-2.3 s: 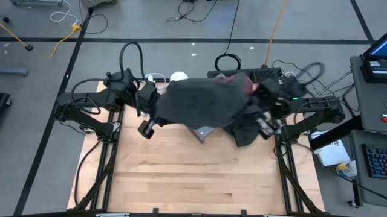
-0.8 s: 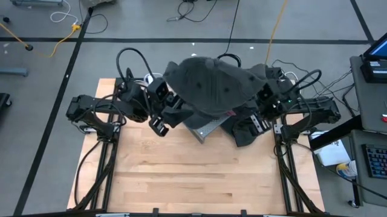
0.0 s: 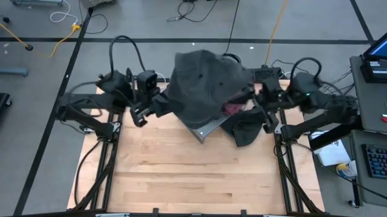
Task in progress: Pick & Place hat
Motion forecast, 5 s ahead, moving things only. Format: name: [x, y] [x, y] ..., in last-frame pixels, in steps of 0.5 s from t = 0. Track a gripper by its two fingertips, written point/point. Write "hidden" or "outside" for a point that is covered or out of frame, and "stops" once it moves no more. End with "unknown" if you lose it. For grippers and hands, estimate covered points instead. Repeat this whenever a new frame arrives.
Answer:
washed grey baseball cap: [204, 88] [190, 111] [189, 128] [199, 131] [212, 128] [224, 125] [218, 115] [202, 107] [197, 105] stops
robot's left gripper: [184, 105]/[184, 105] [162, 121]/[161, 121] [171, 137]/[171, 137] [173, 138]/[172, 138] [175, 130]/[175, 130] [170, 131]/[169, 136] [166, 138]/[166, 143] [164, 144]/[163, 149] stops
robot's right gripper: [233, 114]/[227, 103] [237, 105]/[235, 99] [214, 119]/[212, 112] [213, 127]/[210, 120] [217, 132]/[216, 131] [233, 129]/[233, 129] [220, 108]/[220, 108] [202, 90]/[202, 90] [196, 92]/[196, 92] [195, 89]/[195, 89] [193, 94]/[193, 94]

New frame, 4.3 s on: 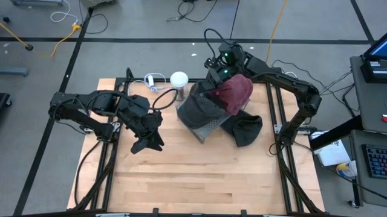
robot's right gripper: [197, 91]/[197, 91] [194, 96]/[194, 96] [196, 90]/[196, 90] [198, 93]/[198, 93] [202, 86]/[202, 86] [206, 90]/[206, 90] [206, 87]/[206, 86] [208, 78]/[211, 69] [198, 90]/[200, 81] [200, 92]/[201, 84] [218, 93]/[223, 87]

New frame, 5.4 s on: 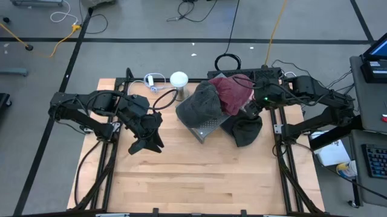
dark charcoal baseball cap: [242, 127] [242, 127] [242, 127] [242, 127] [242, 127] [244, 132] [240, 150] [231, 167] [223, 175] [218, 177] [217, 177]
robot's left gripper: [163, 147]/[161, 152] [165, 147]/[163, 152] [165, 147]/[163, 151] [167, 146]/[164, 151] [167, 147]/[164, 151] [167, 147]/[164, 151] [167, 147]/[164, 151] [168, 147]/[165, 153] [177, 146]/[169, 160] [179, 147]/[172, 165] [193, 156]/[188, 173]
robot's right gripper: [247, 106]/[253, 102] [256, 113]/[262, 107] [250, 117]/[255, 111] [246, 116]/[251, 111] [246, 116]/[247, 115] [248, 120]/[248, 120] [250, 138]/[250, 138] [238, 156]/[238, 156] [232, 164]/[231, 164] [224, 165]/[223, 165] [220, 164]/[220, 164]

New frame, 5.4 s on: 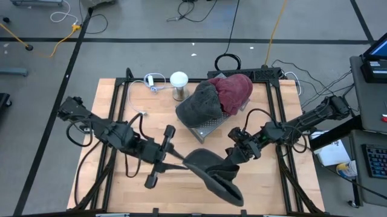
dark charcoal baseball cap: [216, 177] [217, 173] [217, 176] [214, 148] [218, 142] [227, 142] [230, 138] [219, 128] [208, 127] [203, 123] [203, 118]
robot's left gripper: [191, 162]/[189, 169] [188, 164]/[188, 165] [188, 154]/[188, 155] [188, 135]/[188, 135] [186, 135]/[186, 135] [196, 135]/[196, 135] [202, 134]/[202, 134] [177, 124]/[177, 124] [173, 127]/[172, 127] [176, 126]/[176, 126] [175, 117]/[175, 117]
robot's right gripper: [222, 165]/[222, 165] [236, 175]/[232, 175] [258, 174]/[254, 173] [258, 156]/[254, 153] [238, 148]/[237, 146] [245, 153]/[245, 152] [250, 155]/[250, 155] [251, 157]/[251, 156] [236, 120]/[236, 120] [223, 126]/[223, 126] [223, 128]/[223, 128]

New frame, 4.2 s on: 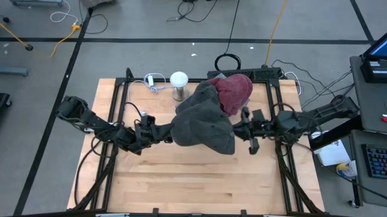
dark charcoal baseball cap: [203, 127] [203, 121] [203, 116] [200, 111] [198, 107] [197, 106] [197, 108] [197, 109] stops
robot's left gripper: [173, 126]/[173, 126] [177, 125]/[176, 125] [175, 113]/[174, 113] [170, 102]/[170, 102] [168, 100]/[168, 100] [172, 109]/[171, 109] [174, 111]/[174, 110] [176, 115]/[172, 109] [175, 120]/[173, 114] [175, 123]/[174, 117] [173, 129]/[172, 123]

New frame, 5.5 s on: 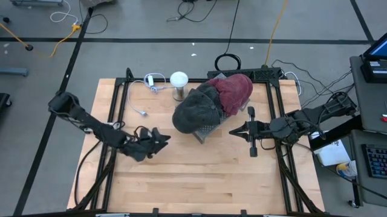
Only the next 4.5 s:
robot's left gripper: [169, 143]/[171, 137] [165, 132]/[171, 126] [174, 125]/[179, 119] [172, 131]/[178, 127] [175, 144]/[179, 150] [176, 145]/[173, 155] [154, 131]/[150, 142] [151, 125]/[149, 136] [153, 128]/[151, 138] [153, 124]/[151, 134]
robot's right gripper: [229, 133]/[229, 133] [229, 132]/[229, 132] [229, 132]/[229, 132] [229, 133]/[229, 133] [229, 133]/[229, 133] [229, 138]/[229, 138] [234, 145]/[234, 145] [239, 147]/[239, 147] [239, 146]/[239, 146] [242, 146]/[242, 145]

